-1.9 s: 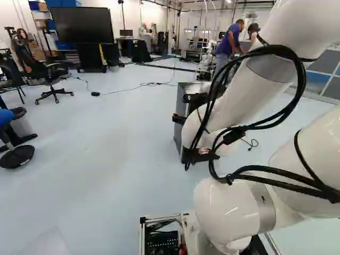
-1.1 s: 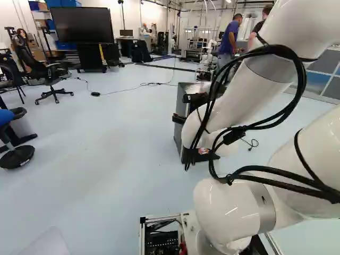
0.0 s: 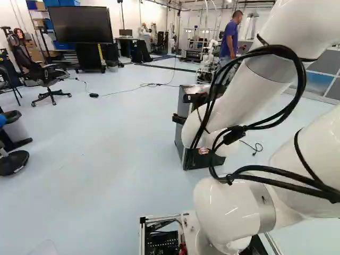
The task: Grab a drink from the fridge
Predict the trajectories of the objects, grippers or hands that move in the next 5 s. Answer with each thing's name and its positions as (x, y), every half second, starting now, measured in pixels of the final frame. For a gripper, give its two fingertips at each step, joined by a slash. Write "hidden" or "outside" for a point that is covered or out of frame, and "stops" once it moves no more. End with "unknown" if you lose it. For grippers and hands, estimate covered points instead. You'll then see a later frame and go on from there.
robot's right gripper: (176, 114)/(199, 114) (176, 114)/(199, 114) (174, 113)/(197, 113) (172, 108)/(195, 109) (171, 106)/(193, 109) (178, 107)/(200, 111) (183, 107)/(205, 113) (185, 108)/(205, 115) (185, 109)/(205, 115) (186, 105)/(205, 112) (187, 103)/(205, 111)

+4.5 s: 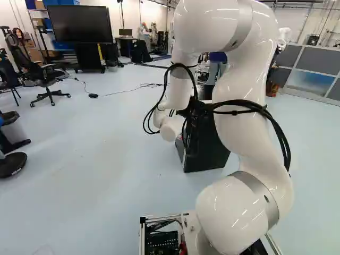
robot's right gripper: (186, 105)/(205, 112) (187, 103)/(205, 111) (187, 105)/(204, 113) (189, 105)/(206, 113) (192, 105)/(208, 113) (193, 105)/(209, 114) (194, 106)/(211, 115) (196, 108)/(214, 116) (197, 111)/(216, 119) (193, 112)/(212, 119) (188, 111)/(207, 118)

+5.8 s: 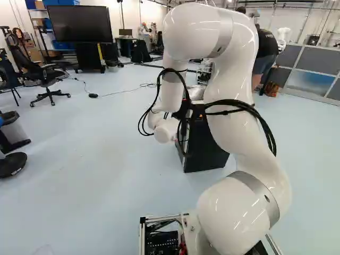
black mini fridge door: (212, 137) (212, 137) (212, 137) (212, 137) (212, 137) (212, 137) (212, 137) (214, 139) (217, 143) (219, 145) (222, 147)
robot's right gripper: (182, 109)/(201, 116) (183, 107)/(200, 115) (185, 107)/(201, 116) (188, 106)/(203, 117) (191, 106)/(205, 117) (193, 106)/(207, 117) (195, 107)/(210, 118) (197, 109)/(212, 120) (199, 114)/(217, 125) (207, 117)/(225, 129) (216, 120)/(235, 133)

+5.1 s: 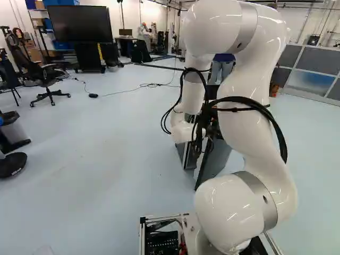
black mini fridge door: (222, 147) (230, 150) (238, 152) (245, 154) (253, 153) (260, 151) (264, 149) (267, 148) stops
robot's right gripper: (219, 121)/(237, 134) (231, 125)/(249, 140) (243, 130)/(262, 146) (257, 135)/(275, 154) (271, 138)/(287, 159) (281, 137)/(294, 158) (290, 136)/(300, 157) (297, 136)/(305, 157) (289, 133)/(303, 154) (274, 128)/(295, 146) (259, 123)/(282, 138)

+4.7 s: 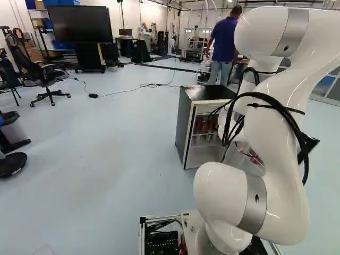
robot's right gripper: (267, 126)/(290, 143) (253, 120)/(277, 134) (239, 116)/(262, 125) (225, 117)/(247, 124) (213, 120)/(233, 124) (205, 123)/(223, 126) (204, 125)/(222, 128) (202, 127)/(219, 129) (200, 130)/(217, 132) stops

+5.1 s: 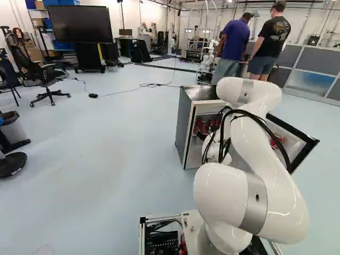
robot's right gripper: (199, 131)/(215, 132) (198, 129)/(214, 130) (199, 127)/(214, 128) (198, 127)/(213, 128) (197, 127)/(211, 127) (198, 126)/(212, 126) (198, 125)/(212, 126) (199, 125)/(210, 125) (202, 124)/(207, 124) stops

